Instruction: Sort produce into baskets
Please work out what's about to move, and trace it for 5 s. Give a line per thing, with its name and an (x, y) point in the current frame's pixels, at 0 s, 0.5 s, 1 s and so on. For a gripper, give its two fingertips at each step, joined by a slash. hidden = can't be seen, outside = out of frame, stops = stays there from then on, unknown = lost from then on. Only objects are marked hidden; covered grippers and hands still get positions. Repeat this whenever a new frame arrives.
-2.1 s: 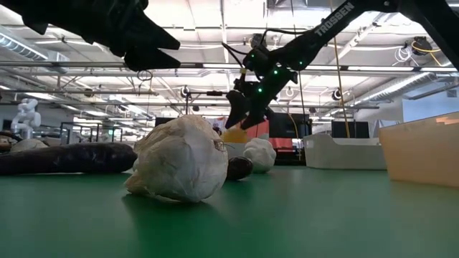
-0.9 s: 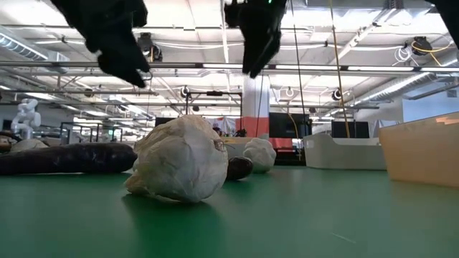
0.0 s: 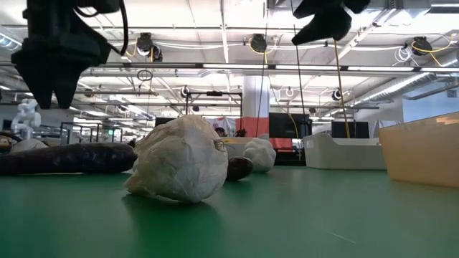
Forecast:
white garlic bulb: (29, 153) (29, 153) (29, 153) (29, 153) (39, 144) (106, 109) (219, 77) (294, 93) (328, 102) hidden hidden
robot's left gripper: (46, 110)/(66, 110) (42, 121)/(65, 125) (22, 146)/(48, 151) (16, 163)/(41, 169) (20, 163)/(38, 167) (118, 113)/(134, 99) (228, 92)/(241, 74) (299, 100)/(314, 90) (333, 111)/(349, 104) (327, 109)/(348, 104) (313, 108)/(335, 105)
robot's right gripper: (295, 19)/(292, 44) (302, 21)/(296, 49) (310, 24)/(302, 52) (308, 22)/(300, 50) (308, 22)/(300, 49) (307, 21)/(300, 50) (321, 19)/(315, 56) (345, 18)/(332, 54) (365, 19)/(348, 56) (367, 13)/(350, 50) (367, 13)/(351, 50)

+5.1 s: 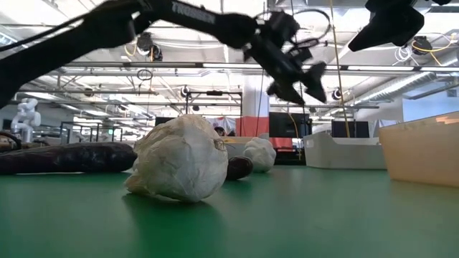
white garlic bulb: hidden hidden hidden hidden hidden hidden hidden hidden (182, 100) (256, 71) (318, 82)
robot's left gripper: (304, 102)/(324, 99) (235, 63)/(245, 61) (180, 40)/(188, 32) (135, 62)/(144, 46) (135, 74)/(145, 58) stops
robot's right gripper: (367, 12)/(351, 50) (340, 29)/(334, 56) (289, 26)/(295, 48) (236, 17)/(238, 48) (149, 72)/(160, 96) (145, 142)/(159, 150) (150, 151)/(162, 157) (158, 157)/(164, 160) (186, 90)/(187, 96) (269, 67)/(268, 70) (316, 82)/(316, 83)

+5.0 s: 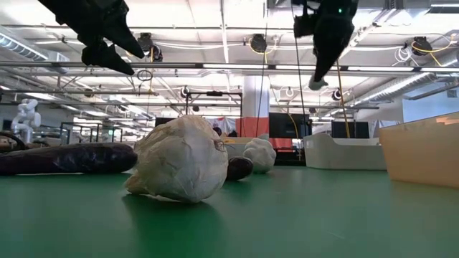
white garlic bulb: (318, 82) (327, 101) (332, 113) hidden hidden hidden hidden hidden hidden hidden hidden
white garlic bulb: hidden hidden hidden hidden hidden hidden hidden hidden hidden (190, 102) (240, 96)
robot's left gripper: (135, 74)/(145, 57) (136, 76)/(146, 62) (138, 97)/(148, 81) (136, 90)/(147, 73) (125, 103)/(145, 94) (132, 130)/(152, 127) (135, 148)/(156, 148) (132, 158)/(151, 161) (137, 159)/(149, 160) (159, 131)/(169, 129) (240, 97)/(248, 89)
robot's right gripper: (316, 82)/(316, 83) (325, 103)/(328, 103) (330, 113)/(338, 113) (322, 109)/(333, 109) (298, 91)/(306, 96) (285, 60)/(287, 70) (276, 61)/(274, 75) (269, 57)/(267, 77) (272, 55)/(270, 75) (293, 42)/(287, 70) (316, 54)/(312, 80)

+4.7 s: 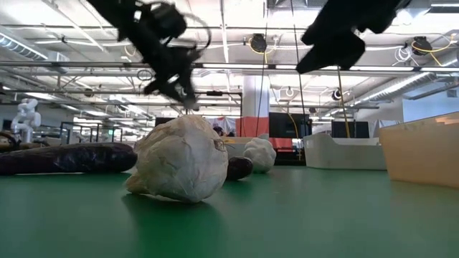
white garlic bulb: (190, 102) (273, 92) (317, 110) hidden hidden hidden hidden hidden hidden hidden hidden
white garlic bulb: (259, 156) (259, 156) (259, 156) (259, 156) (259, 156) (259, 156) (259, 156) (259, 156) (259, 156) (259, 156) (271, 156)
robot's left gripper: (191, 105)/(199, 100) (273, 97)/(281, 88) (326, 109)/(335, 100) (334, 124)/(343, 116) (322, 125)/(338, 119) (286, 113)/(302, 109) (199, 64)/(204, 59) (145, 42)/(151, 34) (148, 71)/(151, 53) (159, 66)/(161, 48) (160, 63)/(158, 46)
robot's right gripper: (303, 46)/(298, 72) (327, 49)/(320, 78) (343, 74)/(333, 93) (342, 77)/(332, 94) (342, 76)/(332, 93) (340, 74)/(330, 92) (310, 60)/(309, 79) (275, 72)/(284, 85) (262, 106)/(272, 112) (251, 133)/(256, 133) (251, 161)/(259, 161)

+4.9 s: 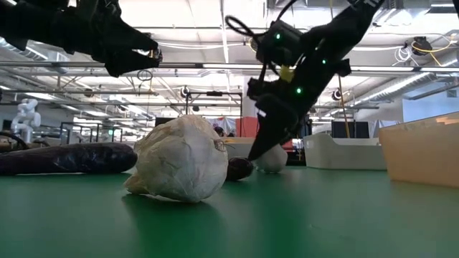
white garlic bulb: (270, 156) (275, 153) (285, 123) (314, 121) (338, 123) (339, 139) hidden hidden hidden hidden hidden
robot's left gripper: (160, 63)/(158, 46) (160, 64)/(158, 46) (160, 64)/(158, 47) (160, 64)/(158, 47) (160, 65)/(158, 47) (160, 65)/(159, 47) (139, 104)/(152, 94) (128, 129)/(145, 126) (130, 154)/(147, 155) (130, 156)/(143, 157) (132, 163)/(139, 164)
robot's right gripper: (250, 158)/(257, 158) (253, 156)/(260, 157) (264, 124)/(269, 127) (306, 114)/(313, 113) (323, 126)/(333, 124) (321, 126)/(335, 124) (299, 102)/(310, 108) (256, 49)/(261, 65) (250, 20)/(250, 43) (250, 34)/(250, 53) (250, 31)/(250, 52)

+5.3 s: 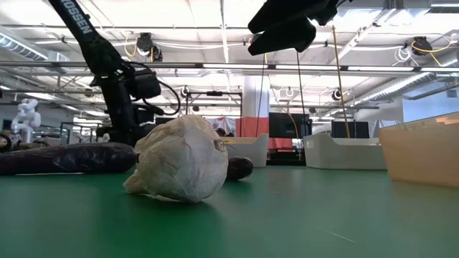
small dark eggplant: hidden (194, 92) (262, 91) (317, 105) hidden hidden hidden hidden hidden hidden hidden
robot's left gripper: (133, 161)/(140, 162) (198, 110)/(203, 106) (281, 99)/(287, 94) (341, 108)/(347, 102) (331, 121)/(340, 117) (304, 111)/(318, 106) (201, 69)/(204, 60) (126, 28)/(122, 12) (103, 111)/(102, 110) (94, 125)/(93, 125) (98, 123)/(95, 122)
robot's right gripper: (250, 31)/(250, 52) (257, 39)/(255, 58) (270, 56)/(267, 71) (297, 65)/(291, 74) (296, 63)/(291, 73) (294, 62)/(290, 72) (274, 41)/(272, 58) (222, 24)/(221, 56) (215, 1)/(211, 43) (189, 42)/(179, 80) (149, 167)/(158, 157)

